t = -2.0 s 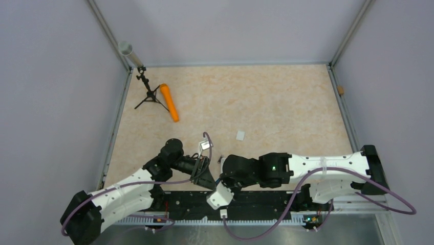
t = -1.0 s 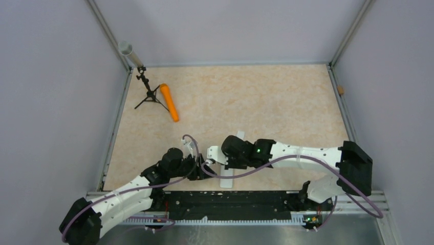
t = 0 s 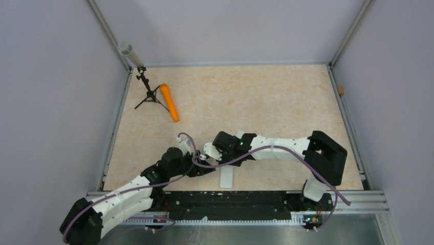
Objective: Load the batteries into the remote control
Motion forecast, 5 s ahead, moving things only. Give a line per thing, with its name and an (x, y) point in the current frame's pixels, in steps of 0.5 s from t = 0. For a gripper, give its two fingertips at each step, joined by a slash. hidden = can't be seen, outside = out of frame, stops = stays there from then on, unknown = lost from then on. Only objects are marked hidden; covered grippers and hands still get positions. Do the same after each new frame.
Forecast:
robot's right gripper: (232, 161)/(232, 160) (232, 160)/(232, 159) (232, 160)/(232, 160) (231, 161)/(232, 160) (231, 160)/(231, 159) (233, 161)/(233, 160) (233, 161)/(233, 160) (233, 161)/(233, 159) (230, 160)/(231, 157) (227, 158)/(229, 153) (226, 160)/(228, 153)

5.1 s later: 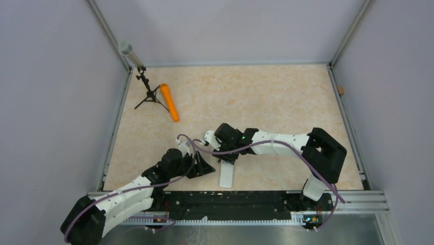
robot's left gripper: (206, 171)/(215, 169) (206, 171)/(215, 169) (207, 171)/(215, 169) (207, 171)/(215, 169) (207, 171)/(215, 169) (207, 171)/(215, 169) (214, 172)/(220, 170) (219, 174)/(223, 173) (223, 175)/(227, 174) (220, 170)/(225, 169) (218, 168)/(222, 166)
robot's right gripper: (226, 161)/(228, 153) (226, 162)/(229, 155) (227, 162)/(229, 157) (228, 161)/(228, 159) (227, 162)/(229, 157) (227, 160)/(229, 153) (232, 157)/(236, 151) (236, 157)/(241, 152) stops

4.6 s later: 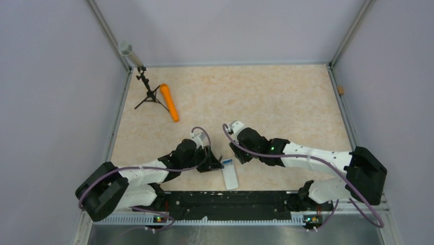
robot's right gripper: (236, 155)/(241, 150) (235, 155)/(239, 151) (233, 159)/(236, 157) (231, 159)/(234, 157) (230, 159)/(232, 157) (230, 160)/(231, 159) (229, 160)/(230, 159) (230, 160)/(230, 160) (229, 160)/(230, 160) (223, 161)/(223, 161) (226, 160)/(226, 159)

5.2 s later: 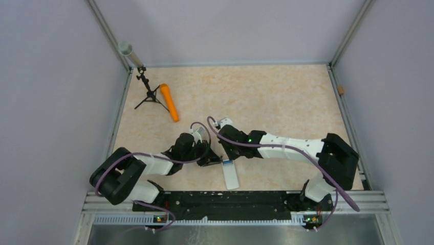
blue battery: (228, 162) (228, 162) (228, 162) hidden hidden hidden (241, 170) (241, 170) (241, 174) (240, 180) (232, 184)
robot's left gripper: (221, 161)/(222, 160) (216, 163)/(218, 162) (216, 166)/(216, 166) (224, 166)/(224, 166) (226, 165)/(226, 165) (220, 160)/(220, 160) (218, 175)/(218, 175) (217, 187)/(217, 187) (216, 187)/(216, 187) (221, 181)/(221, 181) (224, 175)/(224, 175)
robot's right gripper: (228, 154)/(230, 153) (244, 169)/(244, 169) (239, 183)/(239, 183) (229, 188)/(230, 188) (223, 183)/(223, 183) (231, 171)/(231, 170) (235, 157)/(235, 156) (234, 160)/(235, 160) (233, 163)/(233, 163) (238, 170)/(239, 170) (239, 175)/(239, 175)

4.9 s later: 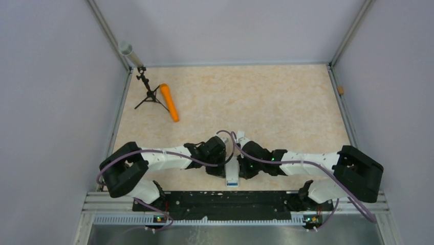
black battery: hidden (220, 157) (220, 157) (220, 157) (220, 157) (220, 157) (219, 156) (220, 156) (223, 152) (227, 156) (231, 168)
robot's left gripper: (225, 176)/(225, 176) (217, 170)/(219, 170) (203, 163)/(212, 163) (195, 161)/(207, 159) (196, 162)/(207, 160) (195, 162)/(207, 159) (195, 162)/(206, 159) (196, 162)/(207, 159) (197, 162)/(208, 160) (207, 170)/(210, 169) (218, 181)/(219, 181)
robot's right gripper: (239, 175)/(239, 175) (238, 167)/(241, 165) (226, 151)/(233, 144) (223, 154)/(225, 144) (223, 158)/(221, 149) (222, 159)/(220, 152) (221, 156)/(220, 151) (222, 154)/(222, 153) (226, 152)/(226, 151) (233, 154)/(233, 154) (236, 171)/(236, 170)

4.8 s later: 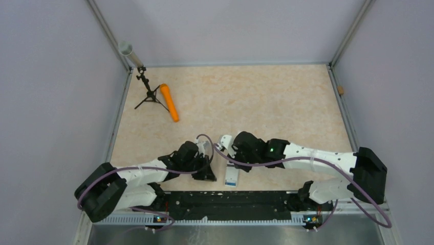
black battery: (231, 166) (233, 172) (235, 177) (236, 180) (234, 181) stops
robot's left gripper: (215, 179)/(216, 179) (223, 185)/(224, 185) (224, 184)/(225, 184) (216, 177)/(218, 177) (211, 177)/(213, 177) (211, 177)/(214, 177) (211, 177)/(215, 176) (214, 178)/(217, 178) (219, 180)/(220, 180) (223, 181)/(224, 181) (225, 182)/(226, 182)
robot's right gripper: (236, 166)/(236, 165) (238, 175)/(239, 175) (240, 178)/(240, 178) (241, 181)/(242, 180) (240, 181)/(240, 181) (239, 182)/(239, 182) (237, 183)/(238, 179) (234, 176)/(236, 172) (244, 177)/(247, 175) (237, 179)/(239, 178) (237, 180)/(239, 180)

